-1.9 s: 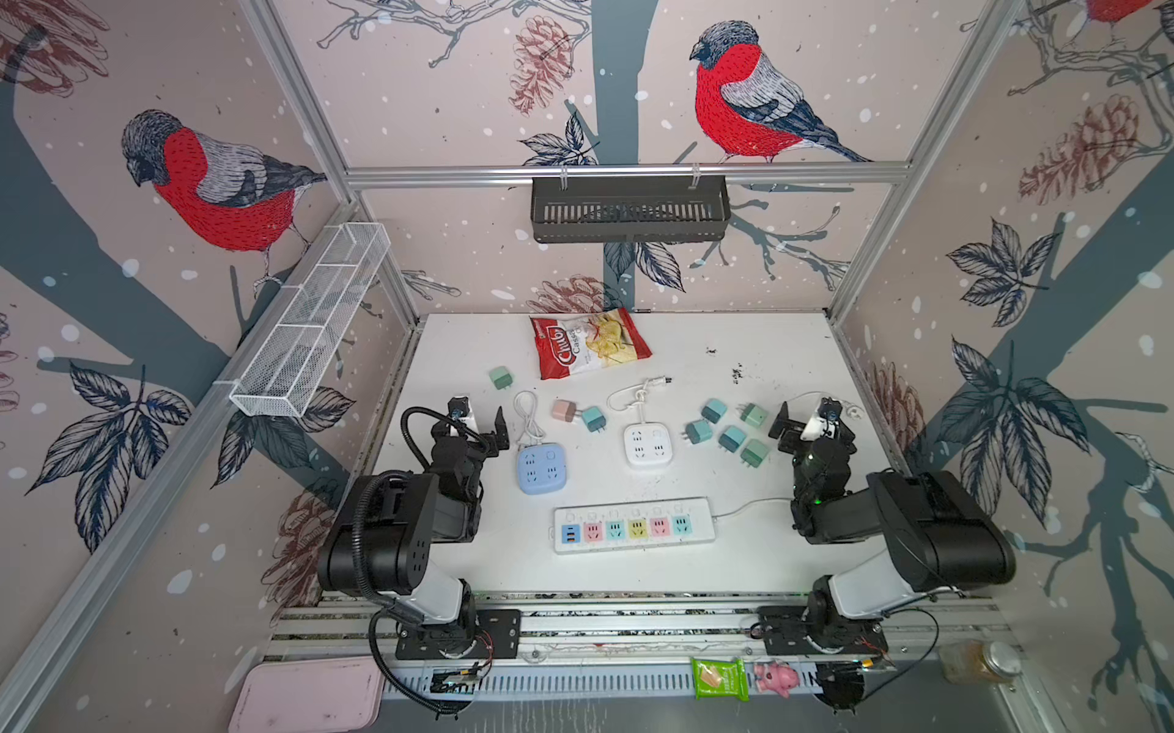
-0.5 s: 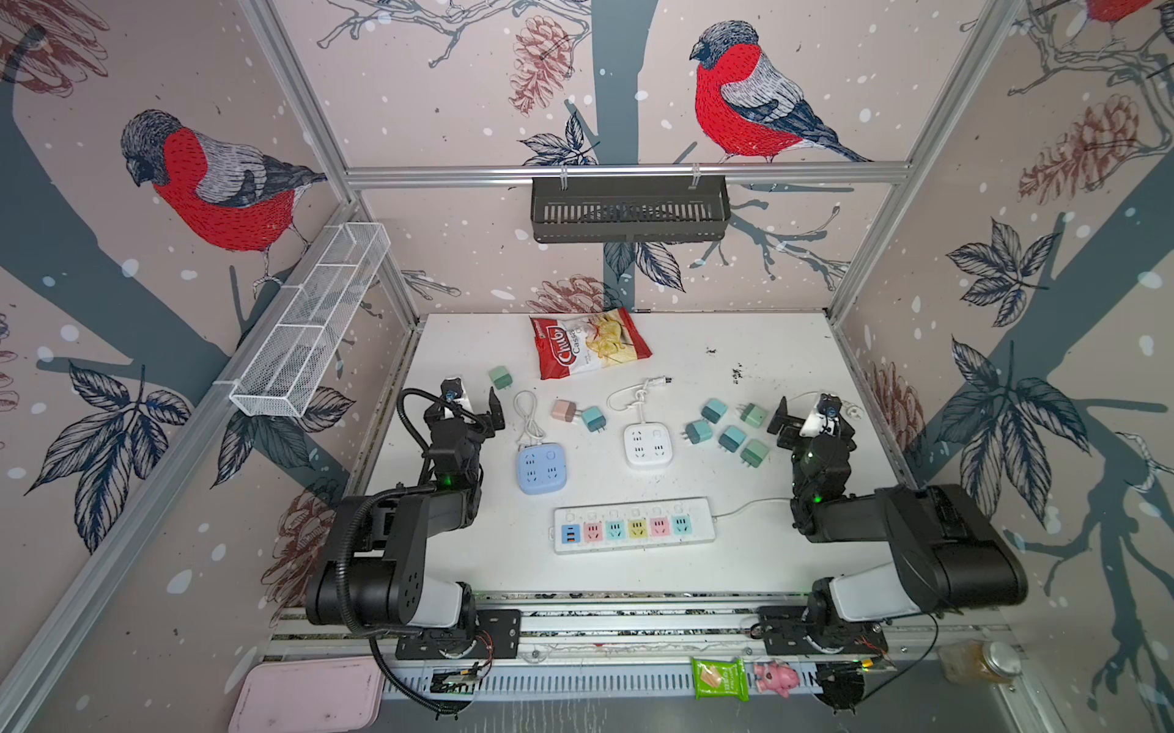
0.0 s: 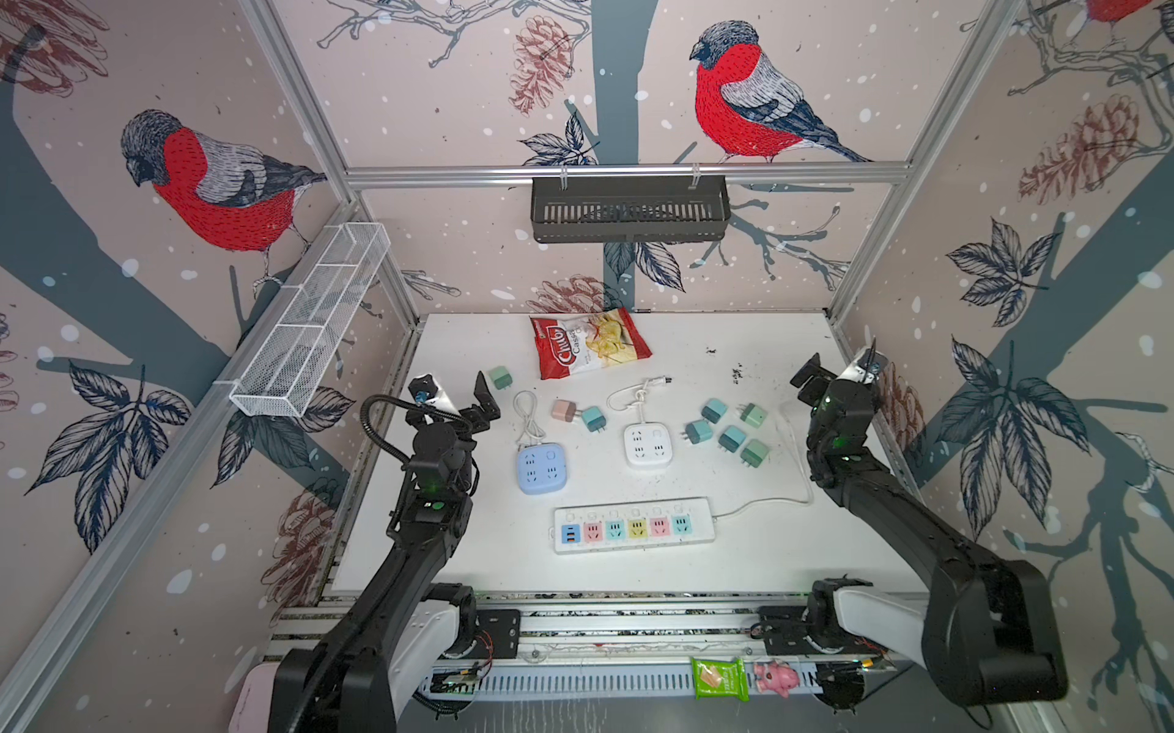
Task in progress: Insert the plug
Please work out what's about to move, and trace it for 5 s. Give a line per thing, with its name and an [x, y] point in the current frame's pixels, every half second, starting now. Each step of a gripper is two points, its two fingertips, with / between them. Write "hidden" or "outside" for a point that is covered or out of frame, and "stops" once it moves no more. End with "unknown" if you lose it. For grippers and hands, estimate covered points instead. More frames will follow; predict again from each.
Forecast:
robot's left gripper: [433, 388]/[481, 374] [442, 430]/[475, 403] [460, 429]/[492, 406] [477, 413]/[510, 396] [482, 413]/[516, 395] [488, 499]/[511, 464] [500, 511]/[526, 477] [492, 462]/[523, 436] [515, 398]/[549, 380] [553, 341]/[592, 336] [567, 326]/[607, 323]
robot's right gripper: [815, 357]/[862, 382] [748, 390]/[788, 410] [711, 435]/[739, 447] [687, 441]/[713, 452] [682, 464]/[712, 474] [687, 536]/[721, 540] [674, 534]/[707, 539] [669, 514]/[701, 521] [714, 445]/[746, 460] [688, 422]/[717, 433] [685, 421]/[713, 432]

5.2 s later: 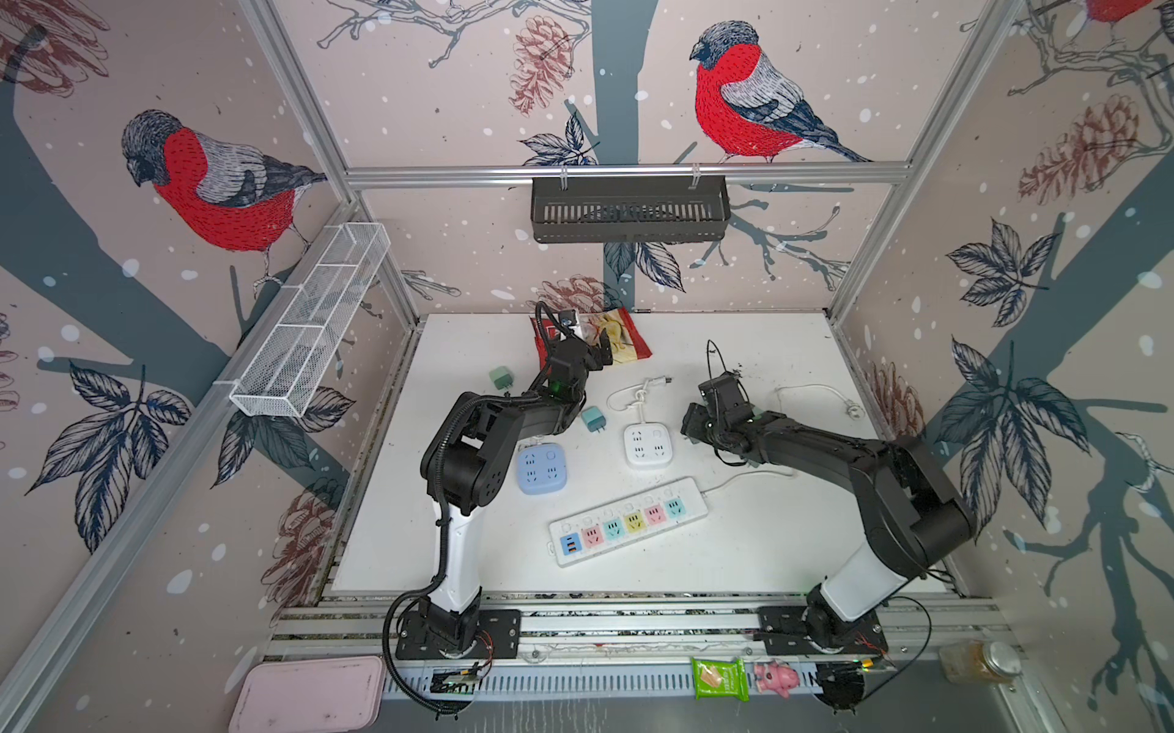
teal plug cube: hidden hidden hidden hidden hidden hidden hidden [704, 438] [706, 442] [697, 467] [699, 472]
robot's left gripper: [565, 332]/[605, 329] [558, 334]/[599, 330] [527, 363]/[569, 355] [491, 398]/[526, 376] [497, 417]/[526, 392] [528, 411]/[563, 399] [554, 397]/[584, 404] [598, 398]/[623, 418] [618, 408]/[638, 428] [666, 426]/[682, 450] [687, 440]/[703, 468]
robot's right gripper: [684, 419]/[712, 429] [682, 432]/[711, 443] [677, 424]/[703, 434] [675, 423]/[698, 428] [674, 426]/[693, 429] [690, 414]/[709, 417] [683, 426]/[704, 421] [696, 435]/[716, 425] [694, 439]/[713, 425] [683, 472]/[700, 453] [683, 475]/[700, 456]

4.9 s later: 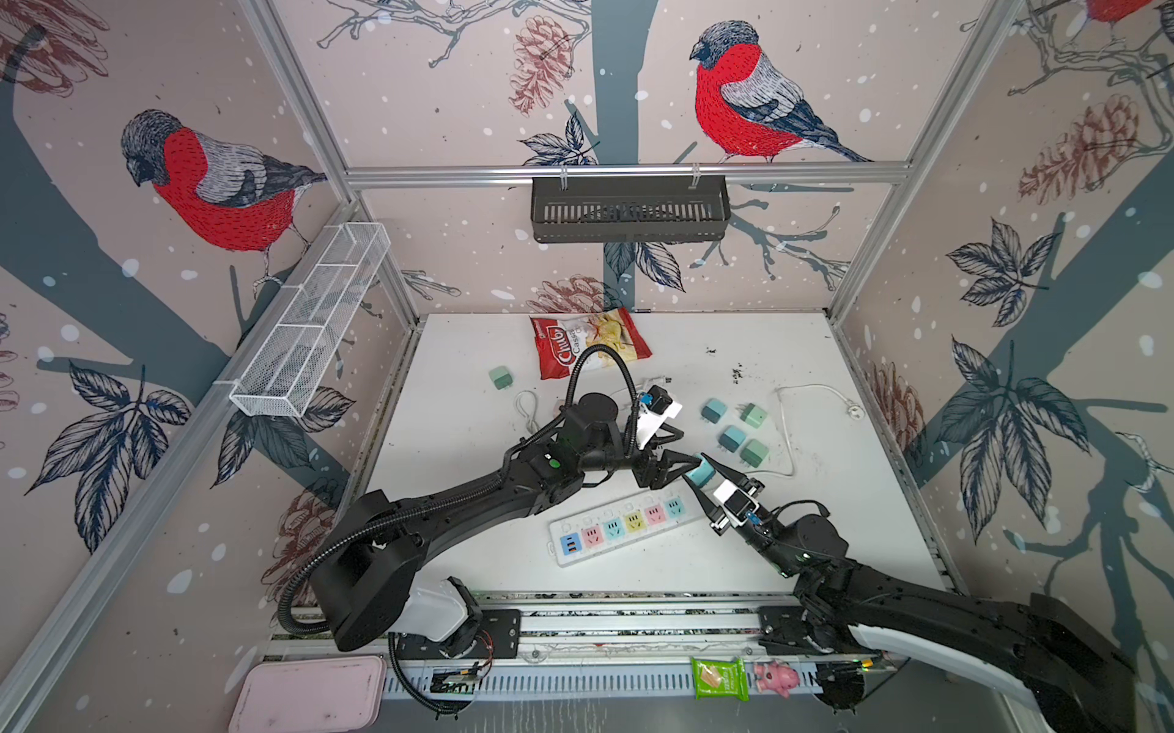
teal plug cube: [699, 473] [699, 471] [698, 473] [682, 466] [641, 454] [627, 467] hidden hidden hidden hidden hidden
robot's left gripper: [684, 436]/[699, 463] [693, 447]/[708, 473] [707, 460]/[713, 471] [701, 458]/[708, 470] [635, 428]/[645, 439] [659, 448]/[666, 461] [674, 475]/[679, 489] [673, 489]/[678, 504] [690, 475]/[696, 489] [687, 490]/[693, 504] [685, 490]/[691, 504]
robot's right gripper: [683, 474]/[701, 455] [683, 474]/[701, 456] [685, 472]/[703, 455] [676, 478]/[719, 440] [685, 465]/[732, 434] [751, 424]/[797, 426] [753, 418]/[796, 426] [753, 410]/[793, 419] [757, 409]/[796, 421] stops

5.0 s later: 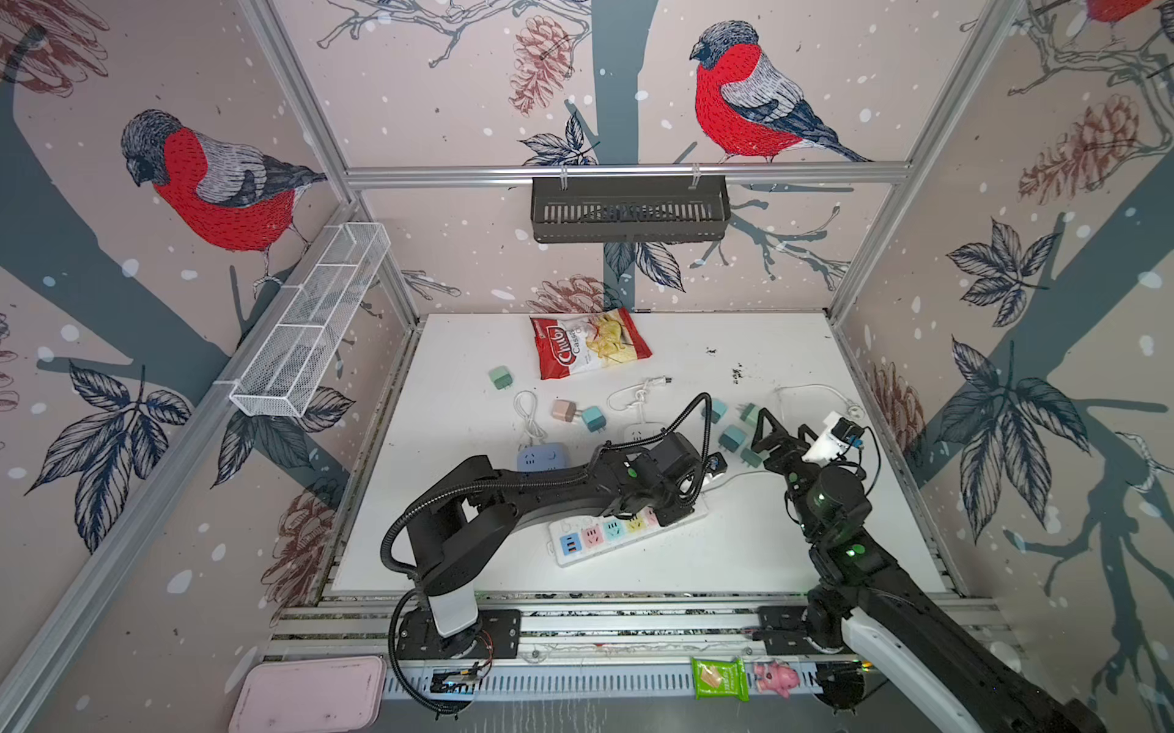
robot's left gripper: [684, 490]/[691, 504] [683, 489]/[689, 503] [684, 491]/[690, 504] [685, 491]/[691, 504] [682, 490]/[688, 503] [683, 494]/[689, 507] [685, 491]/[691, 503] [673, 474]/[695, 520] [623, 454]/[657, 498] [563, 421]/[614, 436] [530, 416]/[581, 409]
robot's right gripper: [764, 410]/[801, 426] [765, 410]/[802, 426] [765, 410]/[802, 426] [765, 410]/[802, 426] [765, 411]/[802, 427] [766, 411]/[803, 428] [773, 405]/[809, 426] [765, 396]/[799, 422] [787, 387]/[815, 423] [741, 382]/[773, 408] [697, 389]/[730, 406]

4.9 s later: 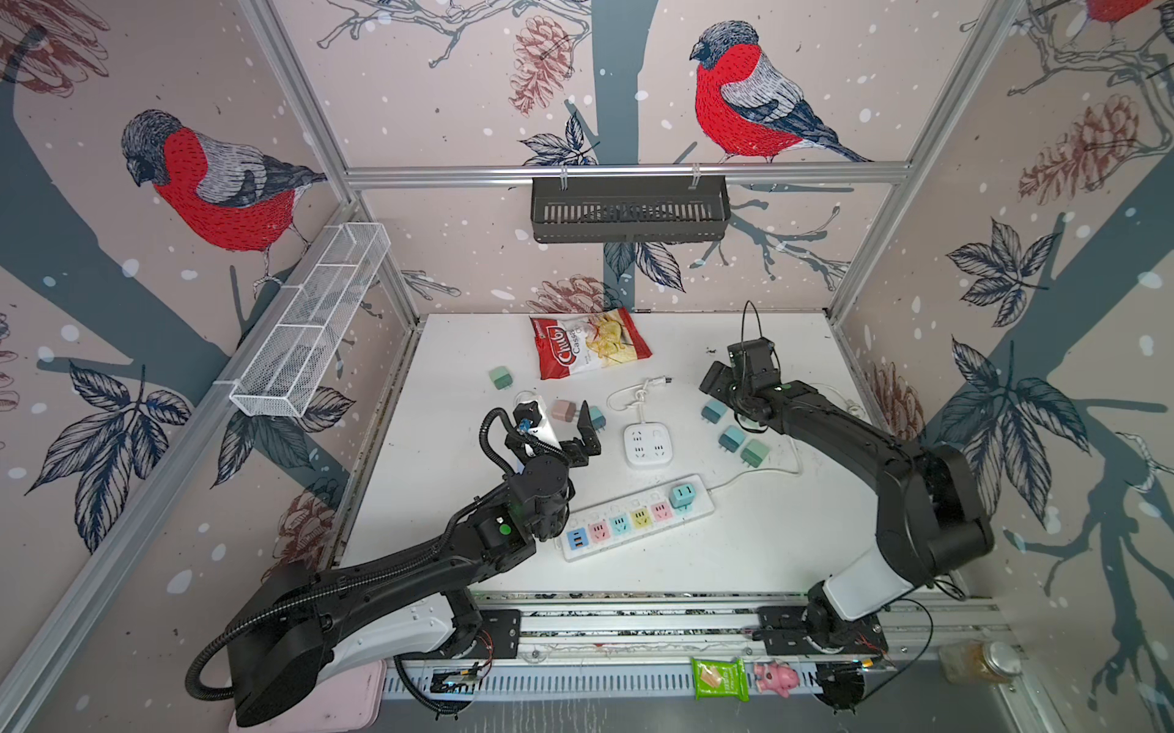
teal plug cube: [714, 410] hidden hidden hidden hidden hidden [721, 396] [704, 421] [681, 447] [677, 456] [677, 459]
robot's left gripper: [534, 411]/[585, 404] [524, 424]/[574, 417] [539, 420]/[589, 416] [537, 420]/[587, 415] [561, 410]/[610, 406] [565, 416]/[617, 414] [574, 404]/[616, 398] [576, 415]/[628, 422] [622, 427]/[660, 450] [652, 439]/[682, 469] [666, 443]/[690, 468]
robot's right gripper: [706, 377]/[740, 396] [687, 401]/[719, 414] [690, 402]/[720, 415] [692, 402]/[712, 409] [695, 404]/[712, 410] [698, 389]/[716, 395] [708, 392]/[726, 392] [684, 429]/[700, 415] [663, 462]/[679, 442] stops

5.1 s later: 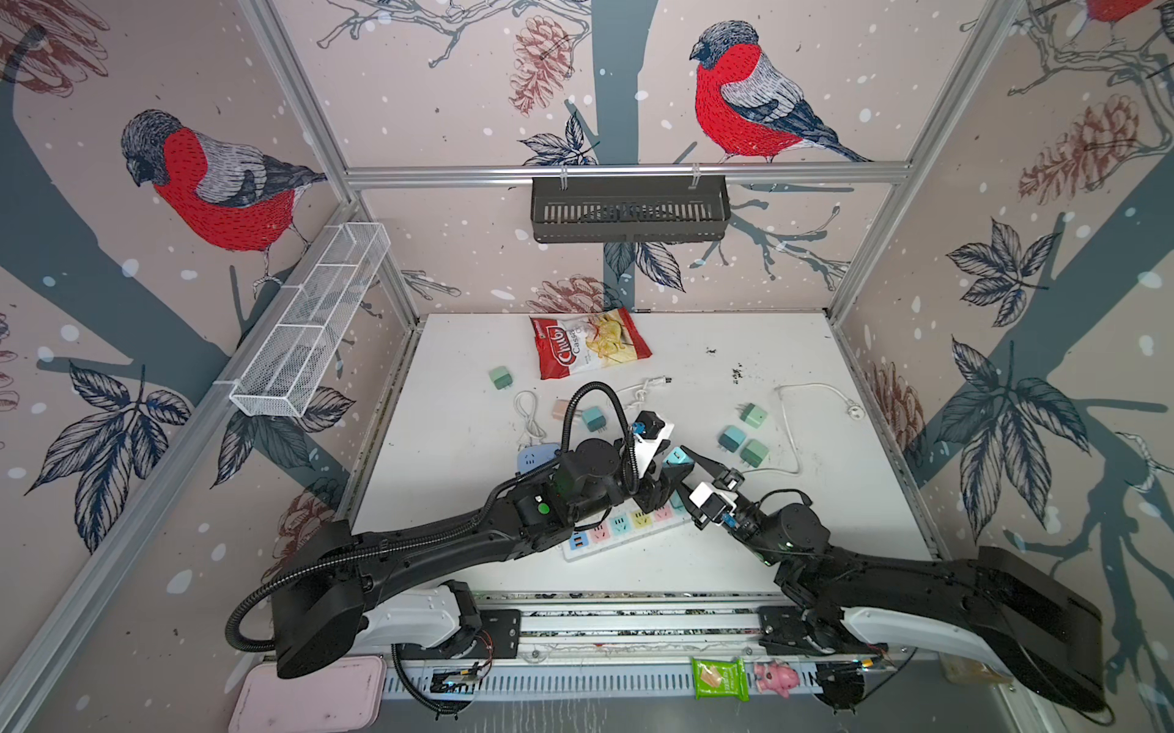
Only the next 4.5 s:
robot's left gripper: [670, 443]/[692, 467] [688, 451]/[705, 472] [696, 450]/[707, 463] [699, 451]/[709, 463] [671, 443]/[682, 453] [633, 428]/[645, 437] [634, 447]/[645, 457] [644, 479]/[653, 491] [656, 496]/[663, 509] [666, 489]/[673, 502]
robot's right gripper: [663, 468]/[680, 448] [671, 467]/[687, 448] [680, 461]/[698, 444] [681, 463]/[699, 445] [668, 470]/[710, 433] [694, 436]/[746, 416] [737, 403]/[786, 408] [749, 396]/[789, 406] stops

